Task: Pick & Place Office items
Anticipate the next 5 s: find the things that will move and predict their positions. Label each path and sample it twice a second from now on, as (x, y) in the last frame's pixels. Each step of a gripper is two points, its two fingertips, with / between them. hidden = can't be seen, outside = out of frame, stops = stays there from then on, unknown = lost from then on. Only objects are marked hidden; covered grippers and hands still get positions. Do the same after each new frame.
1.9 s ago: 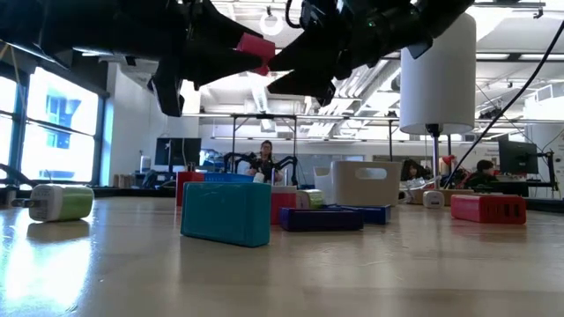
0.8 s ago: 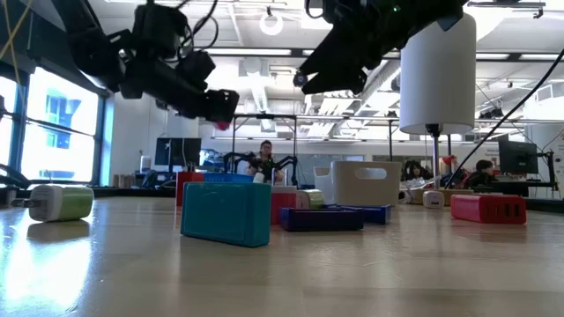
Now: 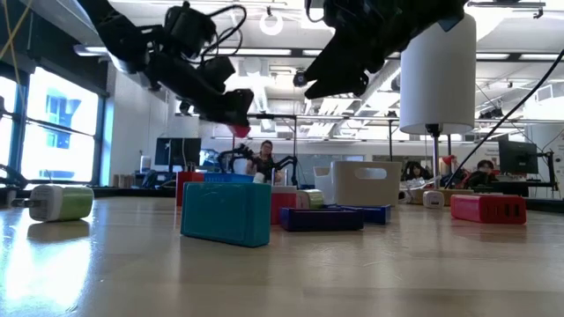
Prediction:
red plug charger: (238, 126) (262, 96) (260, 34) (257, 8) hidden hidden hidden hidden hidden (283, 11) (283, 10)
robot's left gripper: (239, 120)/(248, 122) (263, 87)/(271, 87) (268, 34)/(270, 38) outside outside outside outside outside outside outside outside/(292, 5)
robot's right gripper: (304, 79)/(306, 96) (304, 79)/(309, 94) (305, 66)/(306, 88) (285, 7)/(283, 39) outside/(272, 1) outside outside/(271, 1) outside outside outside outside

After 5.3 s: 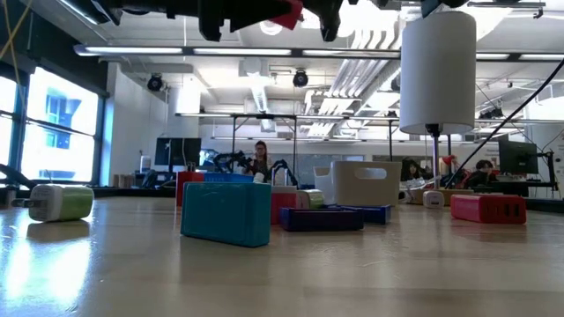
red plug charger: (283, 10) (285, 0) hidden hidden hidden (296, 12) (340, 75) (363, 148) hidden hidden hidden
white plastic bin: (358, 184) (358, 184) (358, 184) (358, 184) (358, 184) (358, 184) (358, 184) (358, 184) (365, 184) (369, 184) (369, 184)
robot's left gripper: outside/(292, 0) outside outside outside outside outside outside (287, 13)/(290, 6) (284, 29)/(287, 22) (283, 35)/(285, 28) (277, 54)/(280, 45)
robot's right gripper: outside outside outside outside outside outside/(278, 2) (325, 70)/(333, 73) (353, 151)/(363, 149) (354, 185)/(364, 182) (343, 172)/(360, 168) (366, 109)/(379, 115)

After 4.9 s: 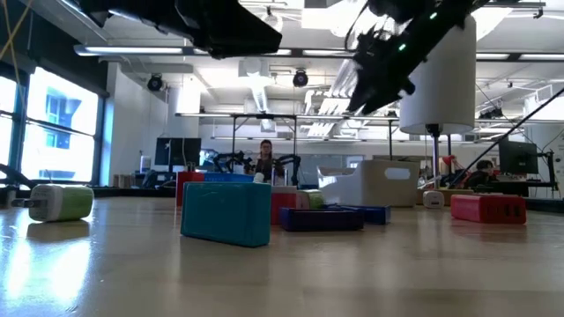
red charger block: hidden hidden hidden hidden hidden hidden hidden hidden hidden (472, 185) (414, 168)
robot's left gripper: (279, 49)/(281, 41) (272, 68)/(273, 61) (272, 68)/(274, 60) (265, 82)/(267, 74) (257, 86)/(255, 78) (252, 93)/(250, 84) (253, 94)/(250, 84) (252, 94)/(250, 84) (252, 94)/(250, 84) (247, 100)/(244, 91) (245, 103)/(241, 95)
robot's right gripper: (349, 112)/(362, 115) (467, 123)/(479, 131) (470, 128)/(480, 131) (468, 126)/(479, 131) (461, 123)/(476, 131) (491, 166)/(498, 164) (489, 192)/(500, 185) (504, 219)/(511, 209) (504, 219)/(509, 215) (491, 195)/(493, 191) (385, 127)/(392, 128)

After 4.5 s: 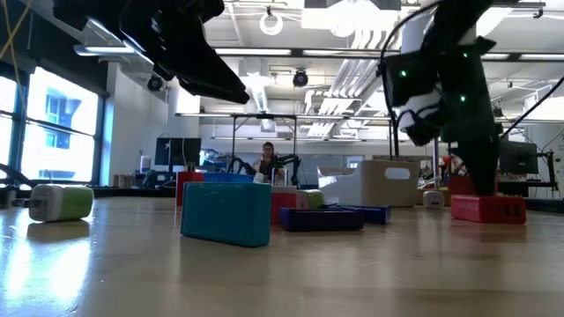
red charger block: (472, 185) (414, 168) (356, 151) hidden hidden hidden hidden hidden hidden hidden hidden
robot's left gripper: (247, 100)/(244, 91) (245, 103)/(241, 95) (241, 103)/(235, 89) (232, 114)/(224, 103) (231, 114)/(223, 102) (225, 117)/(210, 108) (230, 118)/(210, 103) (235, 97)/(215, 67) (233, 94)/(214, 58) stops
robot's right gripper: (491, 195)/(493, 191) (385, 127)/(392, 128) (355, 161)/(366, 160) (351, 179)/(367, 178) (331, 132)/(348, 136) (360, 45)/(367, 68) (403, 54)/(380, 79) (400, 188)/(387, 182) (393, 241)/(388, 226) (363, 230)/(368, 212) (363, 247)/(370, 233)

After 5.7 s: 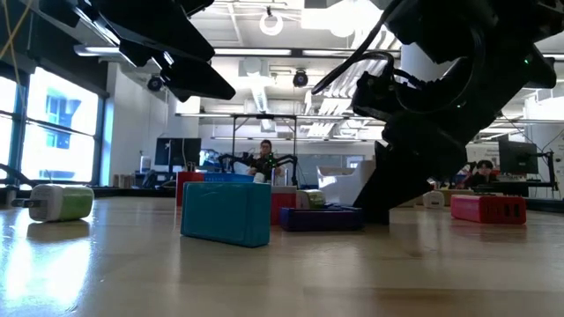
dark blue charger: (359, 214) (362, 185) (354, 143) (313, 69) (297, 64) (294, 68) (296, 72) (297, 69) (298, 64) (283, 85) (257, 123)
robot's left gripper: (232, 94)/(212, 58) (236, 91)/(218, 54) (247, 83)/(246, 31) (272, 81)/(285, 35) (280, 78)/(293, 33) (288, 89)/(300, 52) (291, 83)/(299, 60) (293, 76)/(296, 69) (296, 67)/(298, 60) (285, 66)/(287, 59) (228, 122)/(231, 120)
robot's right gripper: (369, 250)/(371, 243) (367, 228)/(369, 224) (351, 148)/(352, 147) (308, 71)/(312, 70) (288, 69)/(293, 69) (289, 72)/(293, 70) (290, 77)/(294, 75) (290, 76)/(294, 73) (305, 59)/(311, 53) (340, 47)/(349, 37) (334, 92)/(341, 88)

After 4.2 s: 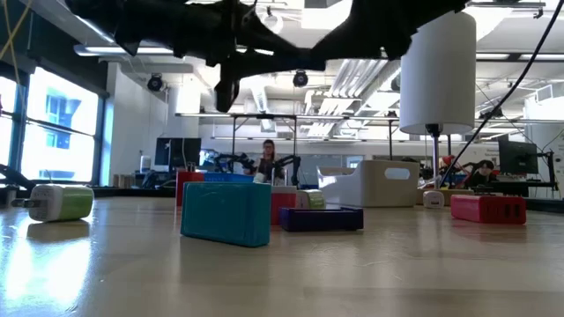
dark blue charger: (299, 62) (273, 100) (247, 138) (227, 169) hidden hidden hidden hidden hidden hidden hidden
robot's left gripper: (294, 70)/(296, 62) (265, 86)/(267, 81) (214, 142)/(218, 141) (218, 158)/(222, 157) (222, 163)/(226, 163) (220, 165)/(224, 166) (219, 167)/(223, 168) (217, 169)/(224, 170) (213, 108)/(221, 102) (203, 110)/(208, 99) (180, 132)/(186, 121)
robot's right gripper: (312, 56)/(318, 50) (346, 58)/(354, 48) (311, 98)/(319, 97) (287, 83)/(287, 90) (297, 77)/(292, 86) (299, 86)/(295, 95) (301, 90)/(297, 99) (305, 85)/(299, 97) stops

